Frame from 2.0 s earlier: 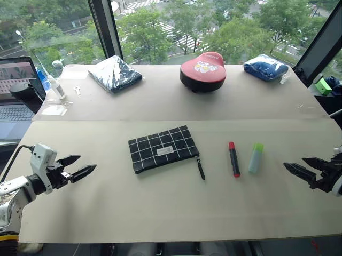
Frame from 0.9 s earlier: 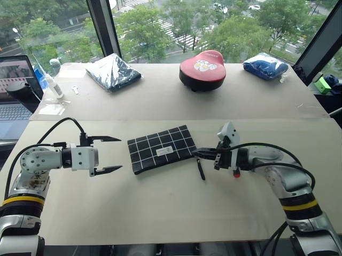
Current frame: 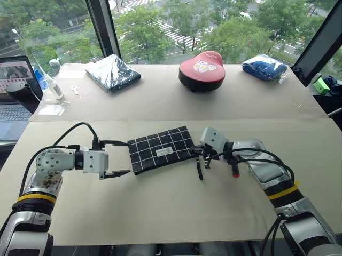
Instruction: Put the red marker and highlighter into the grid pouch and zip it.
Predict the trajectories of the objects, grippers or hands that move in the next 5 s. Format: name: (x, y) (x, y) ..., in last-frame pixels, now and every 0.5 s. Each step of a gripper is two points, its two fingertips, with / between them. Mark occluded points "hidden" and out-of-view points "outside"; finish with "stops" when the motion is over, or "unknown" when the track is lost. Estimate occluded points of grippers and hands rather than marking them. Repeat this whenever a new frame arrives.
black grid pouch: (163, 149) (163, 149) (164, 147) (165, 145) (166, 144) (168, 140) (167, 125) (176, 119) (177, 121) (178, 118) (176, 113)
left gripper: (130, 145)/(131, 171) (136, 153)/(135, 179) (148, 147)/(145, 169) (145, 143)/(144, 164) (146, 147)/(145, 159) (146, 150)/(146, 153) (148, 137)/(148, 139) (157, 124)/(158, 126) stops
right gripper: (190, 148)/(188, 149) (190, 148)/(188, 149) (192, 151)/(190, 153) (193, 153)/(190, 155) (194, 154)/(192, 155) (197, 150)/(194, 152) (208, 127)/(201, 134) (210, 127)/(199, 132) (214, 123)/(204, 129) (203, 121)/(196, 126) (193, 114)/(189, 117)

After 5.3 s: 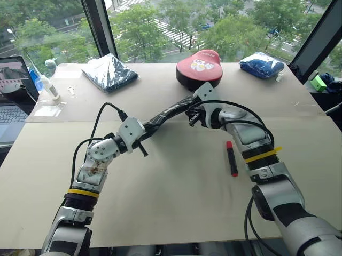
black grid pouch: (175, 110) (173, 111) (172, 116) (175, 117) (176, 118) (178, 116) (185, 121) (188, 126) (188, 128) stops
green highlighter: hidden hidden hidden hidden hidden hidden (255, 158) (255, 158) (256, 158) (259, 155) (263, 145)
left gripper: (159, 124)/(160, 126) (161, 124)/(162, 126) (163, 122)/(163, 125) (163, 123)/(164, 125) (164, 123)/(164, 125) (164, 123)/(164, 125) (167, 124)/(167, 126) (168, 127)/(169, 129) stops
right gripper: (187, 110)/(185, 113) (186, 114)/(183, 116) (173, 124)/(170, 127) (171, 120)/(169, 122) (171, 119)/(169, 121) (177, 119)/(170, 129) (227, 123)/(213, 138) (264, 129)/(247, 144) (264, 139)/(249, 152) (261, 144)/(250, 155) (265, 139)/(255, 147)

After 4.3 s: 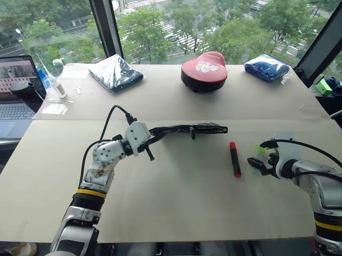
black grid pouch: (189, 129) (189, 129) (189, 129) (191, 130) (191, 128) (188, 124) (185, 117) (189, 124) (192, 125) (194, 130) (197, 135)
green highlighter: (258, 159) (261, 149) (258, 140) (233, 138) (230, 140) (208, 133) (196, 129) (196, 131) hidden hidden hidden
left gripper: (169, 129)/(169, 131) (169, 128)/(169, 130) (170, 129)/(170, 131) (174, 133)/(174, 135) (174, 132)/(174, 135) (174, 133)/(175, 135) (175, 133)/(175, 135) (176, 133)/(176, 135) stops
right gripper: (260, 146)/(247, 159) (264, 141)/(253, 150) (260, 136)/(252, 143) (235, 135)/(228, 143) (232, 137)/(226, 144) (211, 131)/(207, 137) (196, 124)/(193, 132) (197, 124)/(194, 133) (198, 120)/(193, 132) (211, 123)/(204, 138) (233, 135)/(224, 148)

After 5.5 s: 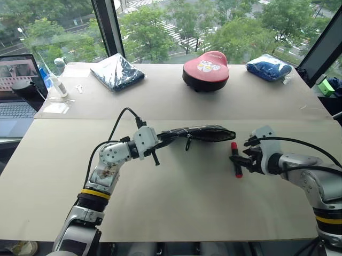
red and black marker: (234, 159) (242, 160) (248, 148) (246, 122) hidden hidden hidden hidden hidden hidden hidden
right gripper: (244, 145)/(229, 157) (241, 152)/(234, 161) (245, 141)/(242, 148) (238, 119)/(234, 125) (216, 126)/(214, 132) (194, 134)/(193, 139) (197, 124)/(194, 134) (224, 119)/(217, 133) (208, 161)/(201, 172) (193, 144)/(184, 151) (189, 142)/(186, 144)

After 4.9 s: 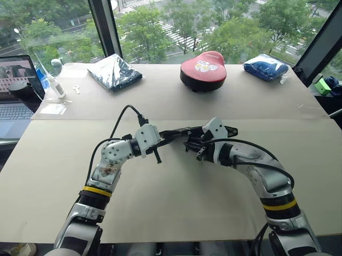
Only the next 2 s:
black grid pouch: (199, 134) (199, 133) (201, 134) (203, 135) (206, 140)
left gripper: (180, 132)/(181, 134) (181, 133)/(181, 135) (182, 133)/(182, 135) (183, 133)/(184, 135) (183, 139)/(185, 146)
right gripper: (186, 141)/(184, 143) (197, 144)/(194, 146) (234, 143)/(231, 145) (242, 143)/(234, 150) (274, 144)/(263, 154)

